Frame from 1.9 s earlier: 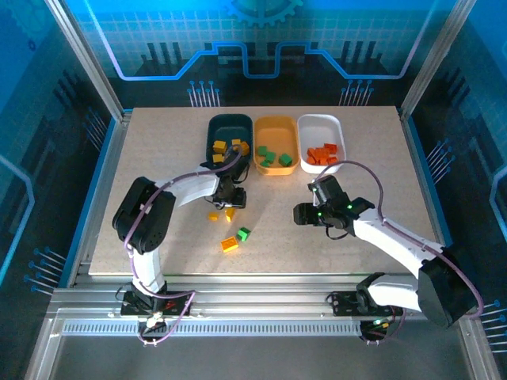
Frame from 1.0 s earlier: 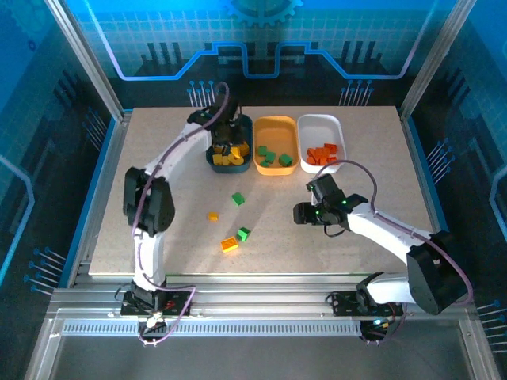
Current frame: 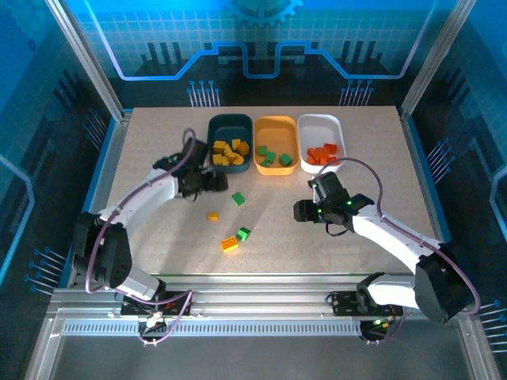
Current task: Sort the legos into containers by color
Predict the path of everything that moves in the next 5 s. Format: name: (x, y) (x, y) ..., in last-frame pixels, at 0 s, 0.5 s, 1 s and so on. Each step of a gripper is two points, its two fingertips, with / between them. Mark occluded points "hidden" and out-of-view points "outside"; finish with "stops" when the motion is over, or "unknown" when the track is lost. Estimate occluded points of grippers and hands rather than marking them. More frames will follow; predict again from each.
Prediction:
small yellow lego brick: (212, 216) (212, 216) (214, 212) (222, 189) (229, 166) (237, 151) (241, 158) stops
robot's left gripper: (198, 189)/(222, 185) (202, 217)/(221, 214) (204, 216)/(214, 215) (210, 199)/(219, 199) (228, 147)/(235, 146) (231, 145)/(244, 143) (212, 153)/(239, 149) (215, 237)/(234, 242) (219, 239)/(237, 247) (218, 233)/(231, 239) (216, 243)/(230, 246)
robot's right gripper: (298, 212)/(315, 212) (291, 218)/(308, 217) (293, 218)/(309, 217) (292, 219)/(309, 218) (293, 219)/(309, 218) (294, 216)/(310, 215) (293, 212)/(309, 211) (290, 222)/(306, 220) stops

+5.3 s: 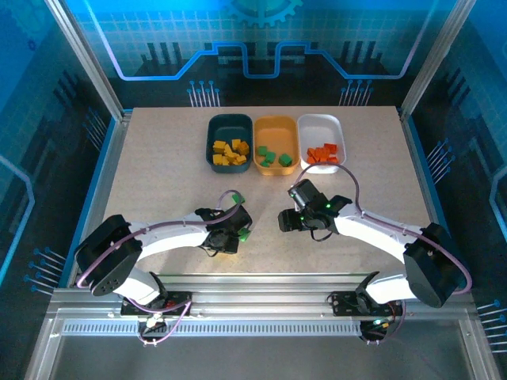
green lego brick: (238, 199) (238, 199) (238, 199) (238, 199) (238, 199) (238, 199) hidden hidden (268, 161) stops
robot's left gripper: (220, 244)/(230, 246) (217, 216)/(226, 216) (221, 146)/(229, 144) (227, 143)/(239, 139) (216, 149)/(237, 141) (174, 212)/(192, 194) (177, 218)/(194, 199) (212, 231)/(230, 215) (214, 230)/(233, 215) (183, 226)/(197, 206) (184, 232)/(199, 211)
robot's right gripper: (284, 222)/(301, 220) (283, 222)/(300, 220) (283, 222)/(300, 219) (283, 217)/(300, 215) (269, 213)/(286, 209) (236, 212)/(252, 203) (234, 203)/(241, 199) (266, 155)/(274, 153) (271, 151)/(286, 149) (246, 222)/(269, 219) (229, 243)/(252, 241)

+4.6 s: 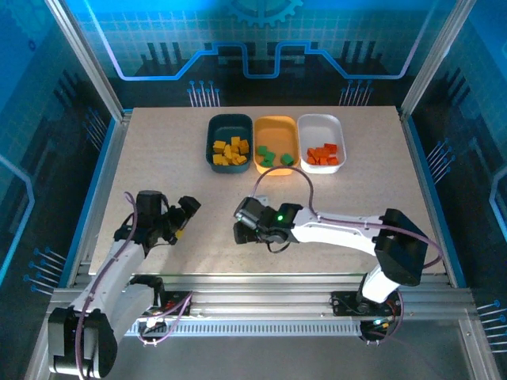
robot's left gripper: (184, 228)/(198, 207) (184, 232)/(198, 211) (182, 233)/(197, 212) (182, 234)/(197, 213) (182, 234)/(197, 214) (190, 233)/(204, 213) (215, 226)/(232, 212) (198, 199)/(218, 191) (166, 205)/(192, 200) (159, 195)/(188, 193) (162, 185)/(189, 184)
robot's right gripper: (242, 232)/(266, 229) (226, 242)/(249, 240) (220, 233)/(241, 231) (223, 231)/(242, 228) (228, 225)/(238, 223) (259, 172)/(269, 171) (269, 143)/(286, 144) (289, 142)/(311, 141) (315, 180)/(345, 175) (331, 179)/(359, 175) (329, 181)/(356, 178)

